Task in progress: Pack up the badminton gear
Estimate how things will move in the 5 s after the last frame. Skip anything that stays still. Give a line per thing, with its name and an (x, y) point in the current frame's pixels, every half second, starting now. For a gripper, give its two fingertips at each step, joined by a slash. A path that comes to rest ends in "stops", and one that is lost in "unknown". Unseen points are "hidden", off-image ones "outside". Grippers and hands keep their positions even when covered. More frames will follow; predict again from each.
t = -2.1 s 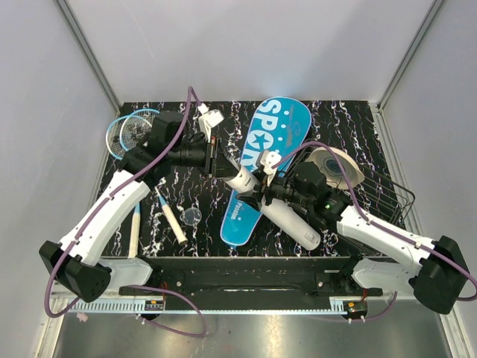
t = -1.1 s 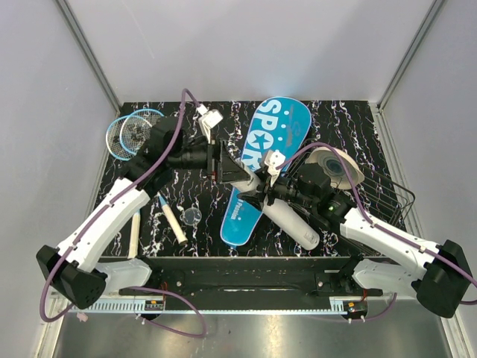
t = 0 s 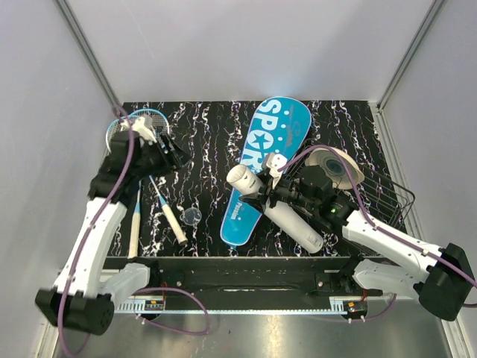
white shuttlecock tube: (276, 210) (276, 210) (276, 210) (276, 210) (275, 210) (275, 213) (276, 214) (276, 216) (276, 217) (275, 220) (273, 224)
clear plastic tube lid: (192, 216) (192, 216) (192, 214) (194, 204) (212, 166) (230, 171) (230, 184) (231, 190) (233, 193) (233, 202) (232, 212)
robot's left gripper: (176, 163)/(191, 158) (193, 206)/(204, 205) (200, 212)/(207, 211) (201, 208)/(201, 208) (216, 155)/(216, 155) (231, 178)/(231, 178) (232, 194)/(232, 194) (233, 199)/(233, 199) (237, 202)/(237, 202) (237, 214)/(237, 214) (241, 223)/(241, 223)
robot's right gripper: (240, 197)/(248, 180) (240, 197)/(248, 180) (241, 196)/(249, 179) (241, 196)/(249, 179) (239, 198)/(247, 181) (238, 207)/(243, 189) (238, 212)/(242, 193) (239, 216)/(241, 197) (240, 219)/(242, 199) (241, 228)/(240, 207) (243, 236)/(239, 214)

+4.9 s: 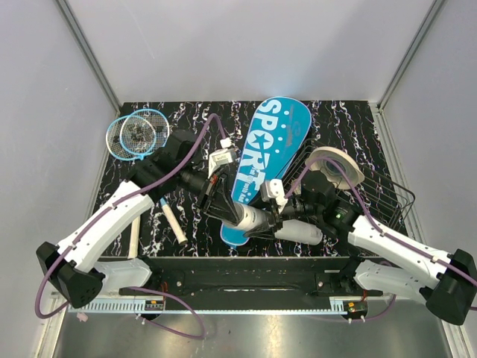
white shuttlecock tube: (273, 224) (277, 229) (280, 233) (281, 234) (280, 231) (273, 220) (259, 209) (253, 193) (258, 186) (256, 188) (239, 172)
clear plastic tube lid: (232, 212) (234, 217) (236, 222) (236, 225) (236, 222) (231, 206) (213, 185) (228, 136) (239, 117) (237, 119) (210, 106)
robot's left gripper: (241, 222)/(241, 222) (242, 226)/(239, 228) (245, 228)/(241, 230) (247, 230)/(243, 232) (249, 227)/(240, 232) (248, 213)/(237, 221) (191, 145)/(211, 149) (186, 161)/(205, 160) (247, 184)/(256, 193) (257, 182)/(261, 186) (237, 165)/(244, 169)
robot's right gripper: (243, 234)/(240, 213) (244, 239)/(240, 218) (244, 243)/(241, 222) (244, 245)/(241, 223) (243, 243)/(241, 221) (239, 233)/(239, 210) (220, 202)/(228, 183) (222, 163)/(237, 152) (230, 144)/(245, 140) (230, 149)/(244, 146) (243, 180)/(254, 169)

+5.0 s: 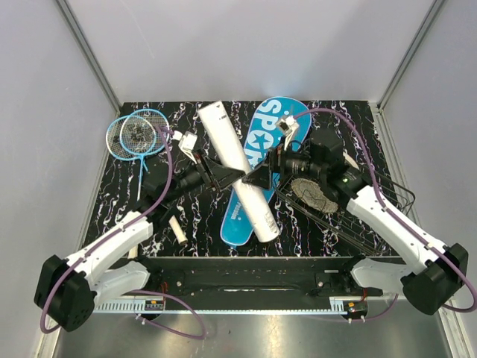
white shuttlecock tube: (238, 172) (233, 168) (232, 156) (291, 111) (348, 106) (343, 128) (343, 132) stops
clear plastic tube lid: (209, 106) (201, 104) (198, 96) (267, 54) (326, 61) (312, 93) (313, 100) stops
robot's left gripper: (237, 165)/(244, 170) (230, 161)/(238, 162) (215, 152)/(230, 150) (171, 165)/(194, 163) (186, 173)/(212, 178) (189, 171)/(214, 178) (189, 170)/(215, 176) (188, 169)/(213, 175) (186, 176)/(209, 172) (184, 186)/(204, 176) (196, 191)/(212, 185)
robot's right gripper: (243, 179)/(254, 169) (231, 184)/(243, 174) (231, 173)/(244, 162) (294, 105)/(311, 98) (349, 108)/(366, 101) (339, 134)/(352, 126) (341, 139)/(353, 132) (343, 121)/(364, 114) (299, 84)/(326, 86) (232, 215)/(250, 211) (247, 217)/(263, 222)

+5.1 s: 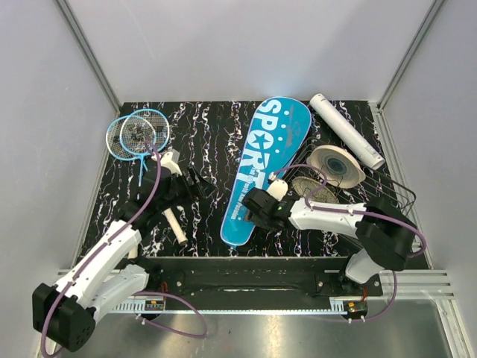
blue racket bag: (265, 163) (259, 161) (240, 165) (214, 172) (209, 173) (209, 173) (209, 174) (210, 177) (208, 173) stops
robot's left gripper: (198, 192)/(214, 187) (198, 196)/(215, 192) (190, 192)/(207, 187) (198, 200)/(215, 195) (197, 197)/(214, 192) (205, 199)/(221, 195) (224, 200)/(239, 196) (238, 187)/(238, 187) (225, 169)/(225, 169) stops
robot's right gripper: (248, 216)/(263, 222) (246, 213)/(248, 213) (230, 217)/(230, 217) (227, 224)/(245, 218) (236, 187)/(250, 186) (243, 187)/(243, 187) (238, 172)/(238, 172) (235, 175)/(239, 176) (245, 170)/(253, 173) (234, 183)/(239, 186) (225, 186)/(231, 191)

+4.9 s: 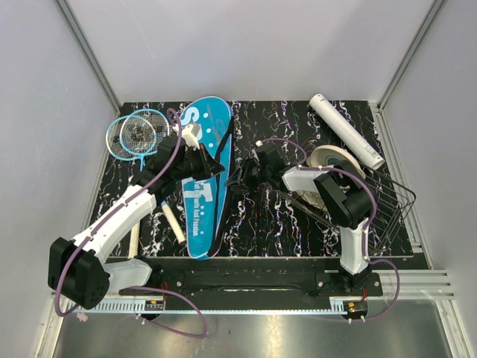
blue racket bag: (206, 172) (206, 172) (203, 171) (209, 169) (223, 169) (226, 169) (233, 172) (238, 174) stops
robot's left gripper: (223, 168)/(223, 168) (225, 166)/(225, 166) (226, 169)/(226, 169) (209, 183)/(213, 182) (211, 181)/(227, 178) (218, 188)/(240, 188) (225, 187)/(228, 187) (218, 188)/(219, 188) (214, 186)/(215, 186) (218, 193)/(219, 193) (215, 200)/(228, 196)
robot's right gripper: (226, 184)/(232, 189) (223, 192)/(228, 197) (221, 191)/(222, 192) (231, 177)/(231, 177) (233, 170)/(233, 170) (229, 161)/(229, 161) (229, 167)/(229, 168) (252, 148)/(275, 151) (255, 150)/(275, 155) (257, 150)/(258, 150) (255, 142)/(255, 142)

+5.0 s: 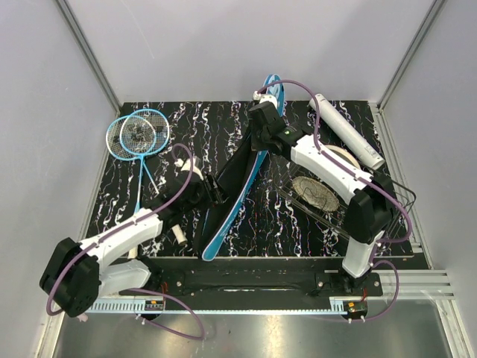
blue racket bag: (238, 175) (239, 178) (243, 177) (242, 177) (244, 176) (251, 172) (256, 169) (258, 174) stops
blue badminton racket: (142, 166) (142, 166) (142, 166) (142, 166) (142, 166) (142, 166) (142, 166) (142, 166) (140, 165) (134, 166) (131, 127)
robot's left gripper: (215, 198)/(228, 194) (217, 173)/(236, 170) (236, 160)/(237, 160) (241, 161)/(241, 161) (235, 156)/(235, 156) (235, 154)/(237, 154) (182, 156)/(198, 150) (126, 196)/(141, 188) (136, 194)/(139, 193) (138, 192)/(138, 192) (139, 165)/(139, 165)
robot's right gripper: (256, 142)/(256, 142) (255, 146)/(255, 146) (260, 146)/(266, 146) (252, 143)/(264, 143) (264, 141)/(264, 141) (278, 138)/(278, 138) (277, 134)/(277, 134) (268, 136)/(268, 136) (264, 137)/(264, 137) (264, 137)/(264, 137) (268, 134)/(268, 134)

